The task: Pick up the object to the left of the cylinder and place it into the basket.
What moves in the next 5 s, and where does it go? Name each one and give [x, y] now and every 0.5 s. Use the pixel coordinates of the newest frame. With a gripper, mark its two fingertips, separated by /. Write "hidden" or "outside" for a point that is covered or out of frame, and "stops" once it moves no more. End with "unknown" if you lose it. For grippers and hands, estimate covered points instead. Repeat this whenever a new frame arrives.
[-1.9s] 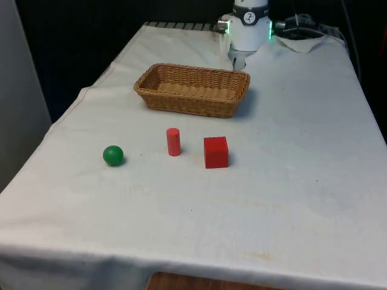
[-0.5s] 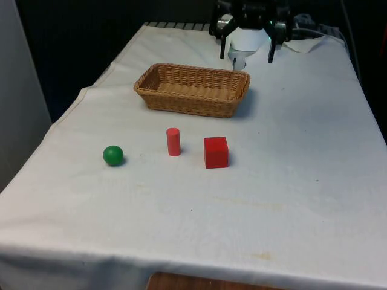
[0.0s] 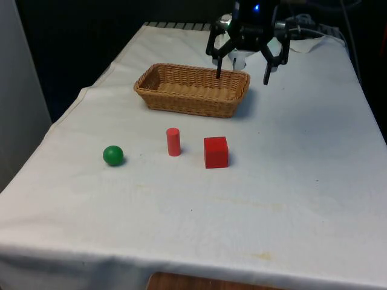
red cube: [216, 152] [216, 152] [216, 152] [216, 152] [216, 152] [213, 151] [209, 150] [208, 150] [208, 150] [212, 153] [213, 143]
black two-finger gripper: [218, 78]/[265, 84] [218, 98]/[264, 102] [220, 115]/[265, 116] [220, 131]/[264, 130] [209, 145]/[252, 143] [200, 147]/[242, 146] [193, 150]/[235, 148] [191, 153]/[233, 151] [191, 154]/[233, 152] [198, 157]/[227, 155] [200, 146]/[227, 145]

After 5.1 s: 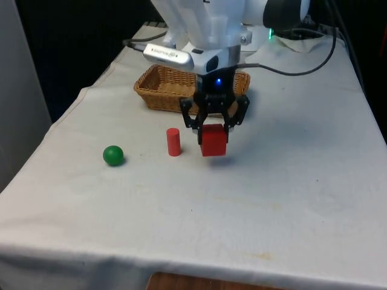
red cube: [213, 140] [214, 120] [213, 100] [211, 83] [208, 69] [203, 60] [198, 54] [194, 50] [190, 52] [185, 55] [181, 60]
black two-finger gripper: [200, 144]/[227, 143] [200, 124]/[228, 122] [199, 103]/[227, 102] [197, 87]/[225, 84] [194, 73]/[221, 70] [190, 64]/[216, 60] [185, 58]/[211, 55] [182, 55]/[207, 51] [178, 56]/[202, 52] [174, 60]/[197, 56] [170, 63]/[192, 60]

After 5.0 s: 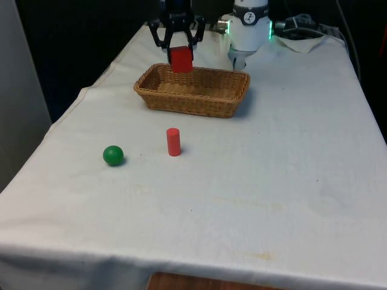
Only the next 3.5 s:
red cube: [181, 60] [191, 70] [188, 77] [187, 83] stops
black two-finger gripper: [170, 63]/[192, 60] [180, 73]/[201, 72] [177, 80]/[198, 79] [175, 85]/[197, 85] [171, 84]/[200, 84] [168, 81]/[201, 81] [165, 76]/[200, 74] [166, 74]/[201, 72]

